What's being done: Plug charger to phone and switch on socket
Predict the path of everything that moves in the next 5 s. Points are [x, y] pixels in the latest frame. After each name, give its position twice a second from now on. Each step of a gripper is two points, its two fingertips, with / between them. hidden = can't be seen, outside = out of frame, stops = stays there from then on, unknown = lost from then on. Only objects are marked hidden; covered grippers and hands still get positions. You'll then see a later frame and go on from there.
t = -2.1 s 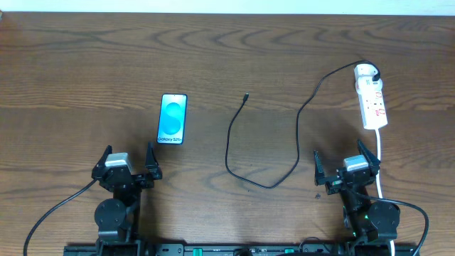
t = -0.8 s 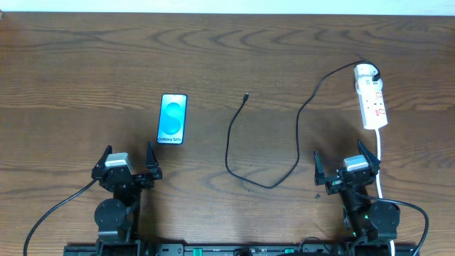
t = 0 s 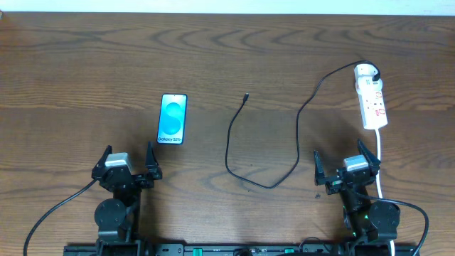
robot's left gripper: [110, 149]/[149, 146] [110, 149]/[149, 146] [110, 149]/[149, 146] [116, 149]/[154, 147] [117, 125]/[157, 126] [112, 93]/[154, 96] [132, 90]/[168, 91] [151, 106]/[183, 107] [157, 113]/[187, 113] [158, 117]/[188, 118] [159, 120]/[188, 121]
robot's right gripper: [316, 151]/[355, 140] [316, 151]/[355, 140] [314, 152]/[352, 141] [309, 156]/[346, 143] [314, 152]/[353, 137] [316, 129]/[354, 117] [308, 121]/[342, 113] stops

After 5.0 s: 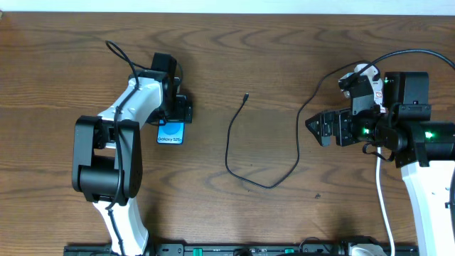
blue-screen smartphone: [172, 119] [172, 119] [172, 118] [171, 119] [170, 120] [173, 122] [190, 125] [198, 121] [210, 113] [213, 108] [209, 109]
robot's left gripper: [159, 119]/[188, 120] [160, 121]/[186, 121] [163, 120]/[186, 121] [164, 120]/[186, 120] [160, 106]/[184, 105] [161, 123]/[185, 116] [186, 128]/[207, 116] [197, 126]/[210, 104] [209, 124]/[216, 97] [211, 119]/[217, 92] [206, 120]/[213, 93]

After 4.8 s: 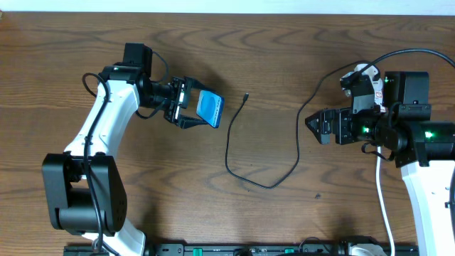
blue-screen smartphone: [210, 109] [207, 110] [205, 109] [202, 109] [200, 110] [200, 110] [200, 110] [204, 113] [216, 104] [239, 76] [247, 66]
robot's left gripper: [208, 119]/[215, 92] [205, 120]/[212, 94] [204, 120]/[211, 94] [199, 121]/[206, 95] [199, 121]/[206, 95] [198, 122]/[206, 96] [198, 122]/[206, 96] [199, 120]/[205, 96] [198, 119]/[208, 97] [214, 95]/[221, 78] [219, 81]/[222, 64]
robot's right gripper: [307, 121]/[341, 115] [307, 119]/[340, 114] [302, 107]/[334, 106] [259, 97]/[287, 95] [213, 108]/[237, 104] [202, 108]/[223, 107] [200, 108]/[210, 108] [206, 110]/[206, 110] [227, 101]/[227, 101] [262, 74]/[262, 74] [255, 72]/[255, 72]

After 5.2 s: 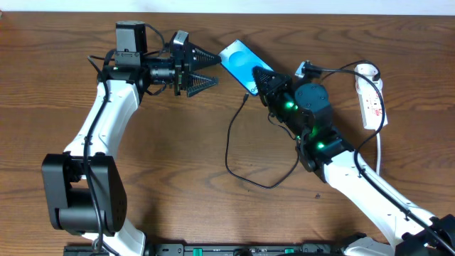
blue-screen smartphone: [246, 68] [240, 68] [236, 71] [235, 71] [232, 70] [230, 66] [220, 53] [187, 52] [181, 54] stops
robot's left gripper: [218, 78]/[222, 60] [220, 77]/[225, 60] [220, 70]/[225, 57] [231, 68]/[234, 60] [232, 64]/[232, 63] [232, 55]/[232, 54] [219, 44]/[219, 43] [182, 43]/[182, 42] [180, 47]/[180, 46] stops
robot's right gripper: [255, 69]/[255, 69] [245, 75]/[245, 75] [243, 74]/[243, 74] [242, 75]/[242, 75] [241, 75]/[241, 75] [242, 72]/[240, 77] [243, 67]/[244, 80] [240, 96]/[257, 104] [240, 95]/[255, 99] [238, 95]/[248, 98] [238, 98]/[249, 101]

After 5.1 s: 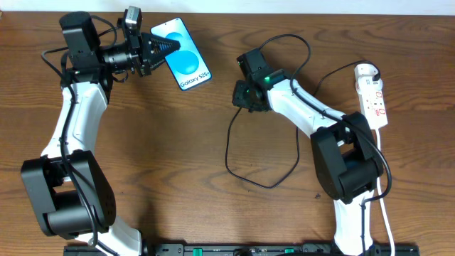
blue-screen smartphone: [181, 54] [181, 54] [181, 54] [181, 55] [184, 56] [196, 60] [203, 62] [207, 63] stops
robot's left gripper: [180, 46]/[180, 46] [180, 46]/[180, 46] [180, 46]/[180, 46] [180, 46]/[180, 46] [181, 48]/[181, 47] [201, 53]/[201, 53] [201, 53]/[201, 53] [208, 55]/[208, 55] stops
robot's right gripper: [238, 98]/[248, 101] [239, 101]/[246, 103] [235, 100]/[235, 100] [234, 93]/[234, 93] [246, 102]/[246, 102] [225, 126]/[225, 126] [226, 120]/[226, 120] [228, 115]/[228, 115] [227, 112]/[227, 112] stops

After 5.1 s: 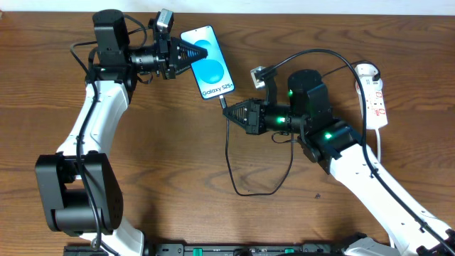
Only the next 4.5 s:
blue-screen smartphone: [208, 63] [209, 63] [209, 63] [210, 63] [210, 62] [209, 61] [209, 62] [209, 63] [208, 74] [207, 85]
black charger cable: [292, 131] [291, 131] [290, 130] [289, 130] [289, 130] [289, 130] [289, 131] [289, 131] [289, 135] [289, 139]
robot's left gripper: [208, 54]/[208, 54] [208, 54]/[208, 54] [208, 54]/[208, 54] [211, 55]/[211, 55] [211, 54]/[211, 54] [210, 54]/[210, 53] [209, 53]/[209, 53] [210, 55]/[211, 55] [205, 55]/[205, 55] [204, 88]/[205, 87]
robot's right gripper: [225, 112]/[225, 112] [225, 112]/[225, 112] [225, 112]/[225, 112] [223, 114]/[223, 114] [225, 111]/[225, 111] [225, 108]/[225, 108] [224, 107]/[224, 107] [227, 109]/[235, 109] [253, 112]/[268, 114] [260, 119]/[278, 122]

